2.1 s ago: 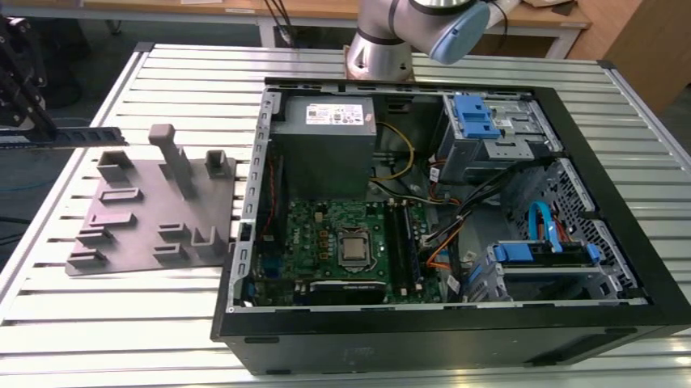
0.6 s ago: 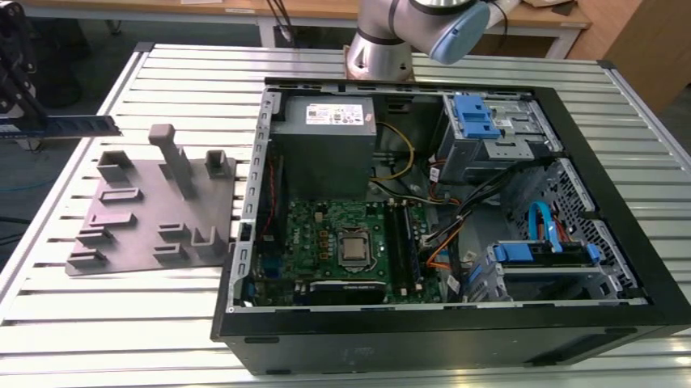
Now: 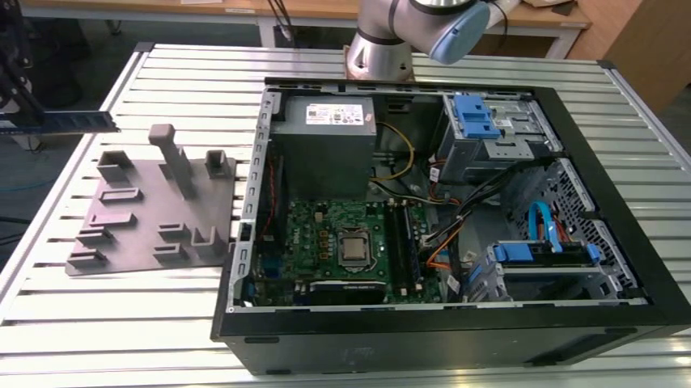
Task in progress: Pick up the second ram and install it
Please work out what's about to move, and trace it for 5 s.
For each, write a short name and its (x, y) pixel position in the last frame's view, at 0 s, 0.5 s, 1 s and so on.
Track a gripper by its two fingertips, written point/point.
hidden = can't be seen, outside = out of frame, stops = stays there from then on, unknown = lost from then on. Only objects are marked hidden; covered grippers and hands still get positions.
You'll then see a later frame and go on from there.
blue RAM stick: (36, 123) (32, 118) (28, 112) (24, 106) (17, 98) (19, 96) (31, 96) (58, 98) (85, 99) (108, 100) (129, 100)
gripper: (37, 124)/(36, 124) (33, 120)/(33, 121) (29, 115)/(29, 115) (23, 107)/(22, 108) (16, 99)/(16, 100) (16, 99)/(16, 100) (34, 100)/(34, 100) (60, 101)/(60, 101) (85, 102)/(85, 102) (110, 102)/(110, 103) (133, 103)/(133, 103)

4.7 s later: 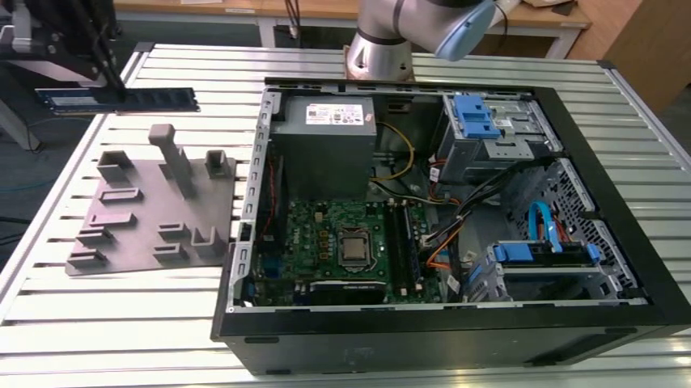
blue RAM stick: (118, 100) (137, 101) (157, 101) (176, 101) (191, 101) (202, 101) (218, 102) (235, 102) (247, 102) (258, 103) (268, 103)
gripper: (120, 103)/(119, 103) (142, 103)/(141, 104) (160, 104)/(160, 104) (176, 104)/(176, 104) (190, 104)/(190, 105) (201, 104)/(201, 105) (220, 105)/(220, 105) (233, 105)/(233, 106) (245, 105)/(245, 106) (255, 106)/(255, 106) (265, 106)/(265, 106)

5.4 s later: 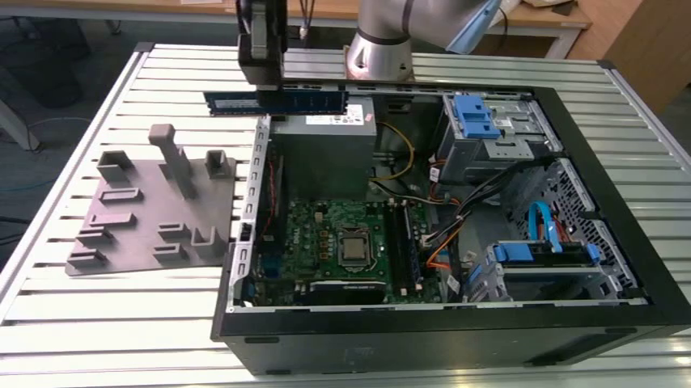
blue RAM stick: (276, 103) (286, 103) (297, 104) (309, 105) (319, 105) (330, 105) (340, 105) (351, 106) (367, 112) (382, 117) (394, 124)
gripper: (273, 106)/(273, 106) (284, 106)/(284, 107) (295, 107)/(295, 107) (305, 107)/(305, 107) (317, 107)/(317, 108) (326, 107)/(326, 108) (334, 108)/(334, 108) (348, 109)/(348, 110) (364, 115)/(364, 116) (379, 121)/(379, 121) (389, 127)/(389, 127)

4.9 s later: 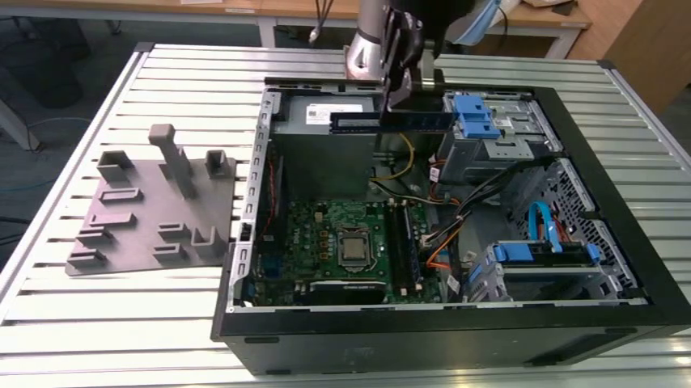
blue RAM stick: (392, 123) (401, 127) (410, 131) (418, 134) (425, 135) (433, 137) (442, 139) (452, 141) (462, 142) (473, 144) (482, 147)
gripper: (388, 125)/(388, 126) (396, 131)/(396, 131) (404, 134)/(404, 134) (411, 136)/(411, 136) (419, 138)/(419, 138) (427, 139)/(427, 140) (437, 141)/(437, 141) (446, 142)/(446, 143) (455, 144)/(455, 144) (465, 146)/(466, 146) (476, 149)/(477, 149)

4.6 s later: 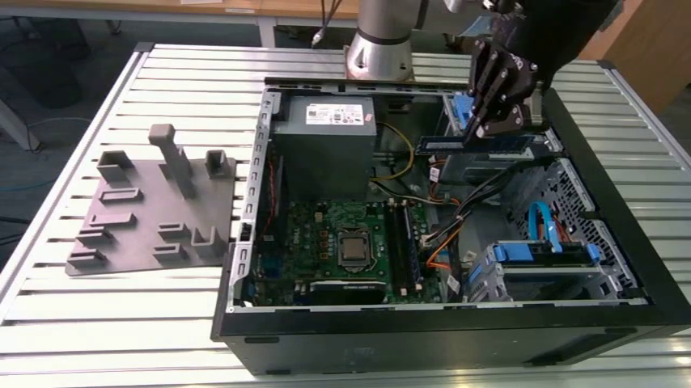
blue RAM stick: (475, 144) (484, 147) (483, 154) (476, 164) (462, 174) (446, 183) (431, 193) (421, 198) (414, 202) (409, 206) (405, 211)
gripper: (468, 146)/(468, 146) (478, 150)/(478, 151) (479, 159)/(479, 159) (463, 164)/(463, 165) (453, 176)/(453, 177) (441, 188)/(441, 188) (426, 195)/(426, 195) (419, 200)/(419, 200) (407, 204)/(407, 205) (403, 209)/(403, 209) (401, 213)/(402, 213)

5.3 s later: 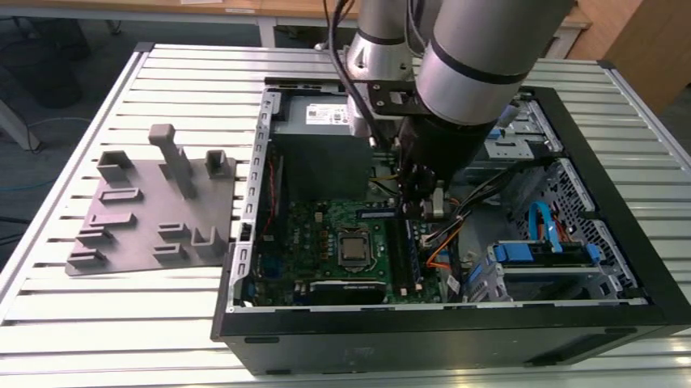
blue RAM stick: (404, 213) (403, 217) (400, 221) (398, 224) (391, 226) (384, 228) stops
gripper: (401, 215)/(401, 215) (400, 219)/(400, 219) (398, 223)/(398, 223) (395, 227)/(395, 227) (392, 228)/(392, 228) (378, 228)/(378, 228) stops

